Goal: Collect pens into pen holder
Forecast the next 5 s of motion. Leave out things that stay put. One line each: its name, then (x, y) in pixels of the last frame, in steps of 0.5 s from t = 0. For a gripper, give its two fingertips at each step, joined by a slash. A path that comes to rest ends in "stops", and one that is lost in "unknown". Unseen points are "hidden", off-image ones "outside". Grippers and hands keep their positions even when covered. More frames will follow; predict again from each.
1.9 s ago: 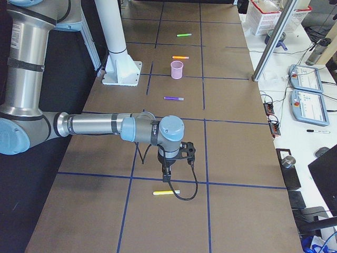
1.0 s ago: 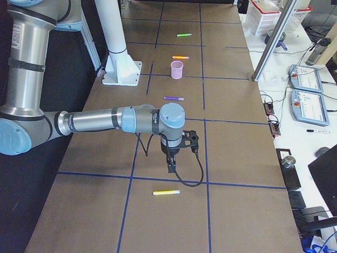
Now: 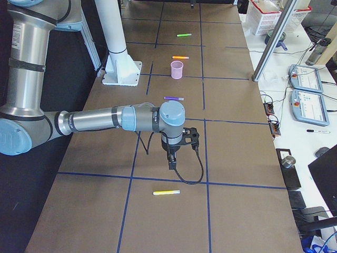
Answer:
green pen: (184, 35) (184, 35) (184, 35) (184, 35) (184, 35) (184, 35) (184, 34) (189, 33) (194, 30) (192, 37) (188, 46)
robot's left gripper: (193, 5)/(191, 10) (190, 16)/(190, 22) (188, 26)/(189, 31) (186, 31)/(187, 36) (185, 33)/(186, 37) (185, 34)/(186, 37) (185, 35)/(186, 37) (190, 33)/(190, 34) (197, 32)/(197, 32) (197, 34)/(196, 34) (191, 46)/(190, 47)

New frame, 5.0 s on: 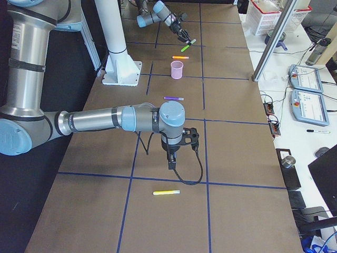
green pen: (189, 45) (185, 54) (181, 61) (180, 64) (178, 67) stops
robot's left gripper: (191, 45)/(190, 46) (189, 55)/(188, 56) (183, 60)/(182, 61) (182, 58)/(179, 63) (183, 56)/(179, 61) (185, 49)/(182, 55) (185, 35)/(183, 41) (185, 32)/(183, 39) stops
robot's right gripper: (170, 148)/(172, 166) (170, 149)/(171, 167) (170, 149)/(171, 167) (170, 149)/(171, 167) (170, 149)/(172, 167) (170, 149)/(171, 167) (170, 151)/(172, 169) (176, 164)/(177, 181) (175, 175)/(175, 192) (172, 183)/(172, 199) (171, 185)/(172, 198)

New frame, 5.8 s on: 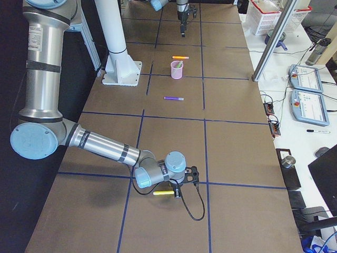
yellow pen: (166, 192) (166, 192) (166, 192) (168, 189) (170, 186) (181, 161) (192, 134) (199, 105) (198, 83) (189, 70) (181, 58)
robot's right gripper: (176, 185)/(177, 194) (174, 186)/(174, 195) (172, 187)/(173, 196) (171, 191)/(171, 194) (174, 186)/(175, 189) (188, 161)/(188, 164) (197, 133)/(198, 136) (204, 102)/(205, 104) (202, 80)/(203, 82) (190, 66)/(191, 68) (184, 55)/(184, 57)

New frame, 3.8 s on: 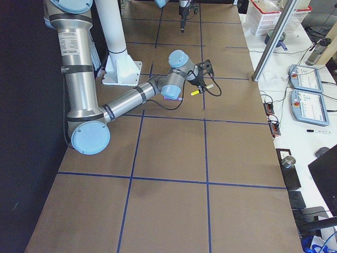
yellow pen: (202, 90) (193, 76) (185, 63) (180, 59) (179, 62) (178, 65) stops
robot's left gripper: (183, 28)/(182, 34) (183, 27)/(182, 33) (183, 27)/(182, 33) (183, 27)/(182, 33) (183, 27)/(182, 33) (183, 27)/(182, 33) (183, 27)/(182, 33) (183, 28)/(182, 33) (183, 31)/(182, 37) (184, 41)/(184, 48) (184, 50)/(184, 56)
robot's right gripper: (206, 87)/(206, 89) (196, 74)/(196, 76) (185, 58)/(186, 59) (184, 54)/(184, 56) (185, 56)/(185, 57) (184, 56)/(184, 59) (183, 51)/(184, 59) (185, 52)/(186, 61) (188, 60)/(188, 69) (190, 70)/(193, 79) (191, 76)/(194, 85)

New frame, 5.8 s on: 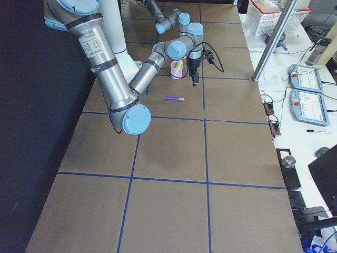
orange pen: (181, 57) (181, 57) (181, 57) (181, 57) (181, 57) hidden hidden hidden hidden hidden (179, 67)
robot's left gripper: (182, 57)/(182, 59) (182, 57)/(182, 59) (182, 57)/(182, 59) (182, 57)/(182, 59) (182, 57)/(182, 59) (182, 58)/(182, 59) (188, 53)/(188, 54) (190, 51)/(190, 52) (184, 58)/(183, 59) (184, 62)/(183, 64) (185, 62)/(182, 65)

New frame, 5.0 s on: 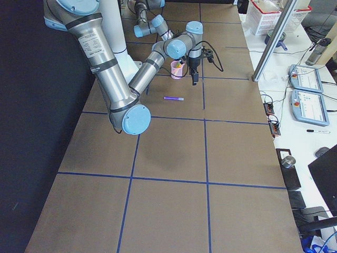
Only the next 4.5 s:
robot's left gripper: (185, 62)/(182, 65) (185, 58)/(181, 63) (188, 48)/(185, 53) (186, 39)/(185, 45) stops
robot's right gripper: (191, 75)/(194, 85) (191, 75)/(194, 85) (191, 75)/(194, 85) (186, 78)/(187, 87) (182, 85)/(183, 95) (181, 92)/(182, 101) (179, 95)/(179, 102) (176, 95)/(176, 101) (175, 96)/(175, 102) (175, 98)/(175, 100)

